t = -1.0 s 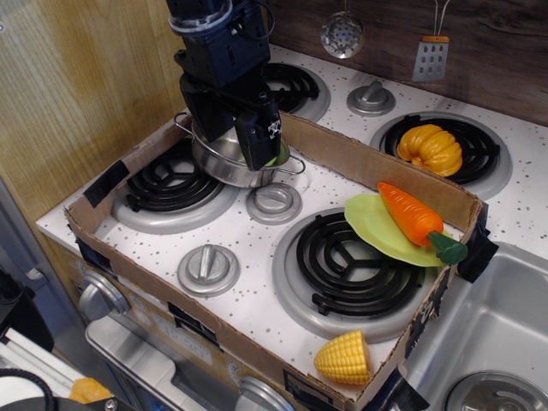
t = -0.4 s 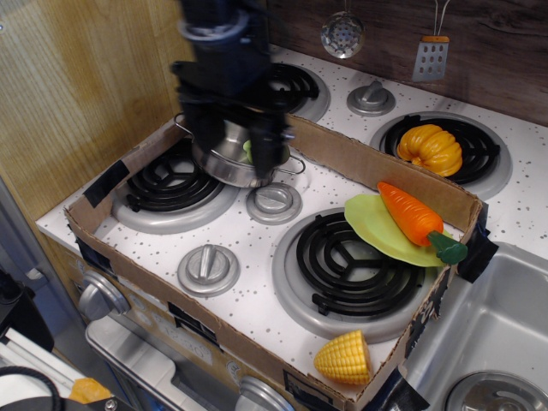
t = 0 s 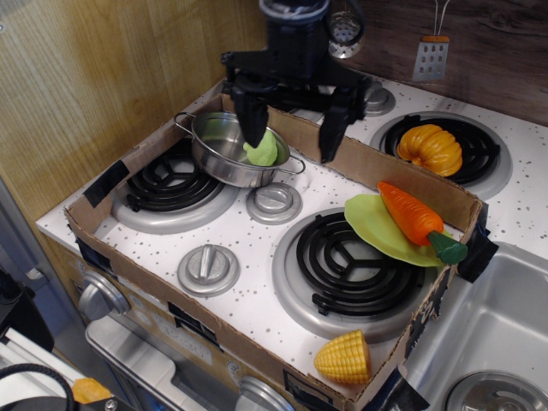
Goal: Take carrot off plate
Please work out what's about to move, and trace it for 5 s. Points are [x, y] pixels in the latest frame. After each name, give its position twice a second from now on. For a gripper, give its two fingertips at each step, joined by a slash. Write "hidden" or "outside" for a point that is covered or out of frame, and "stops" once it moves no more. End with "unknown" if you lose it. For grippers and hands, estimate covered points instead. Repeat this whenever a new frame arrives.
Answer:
orange toy carrot with green stem: [419, 221] [419, 221] [419, 221] [418, 221] [418, 220] [412, 219] [420, 207] [326, 194] [259, 211] [220, 207] [201, 212]
black robot gripper: [254, 146]/[326, 161] [314, 168]/[385, 186] [373, 190]/[444, 211] [372, 206]/[444, 219] [373, 223]/[447, 229] [382, 222]/[431, 225] [389, 210]/[442, 213] [301, 194]/[351, 206] [239, 208]/[283, 223] [207, 204]/[241, 223] [189, 209]/[218, 229]

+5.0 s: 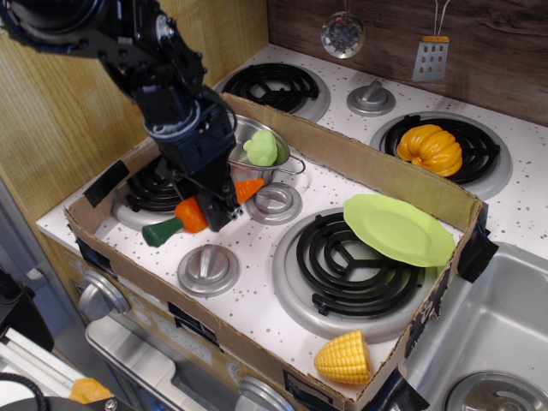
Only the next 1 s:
orange toy carrot with green stem: [201, 212] [175, 212] [142, 207]
black robot gripper: [189, 209]/[218, 229] [164, 210]/[191, 231] [133, 205]/[158, 225]

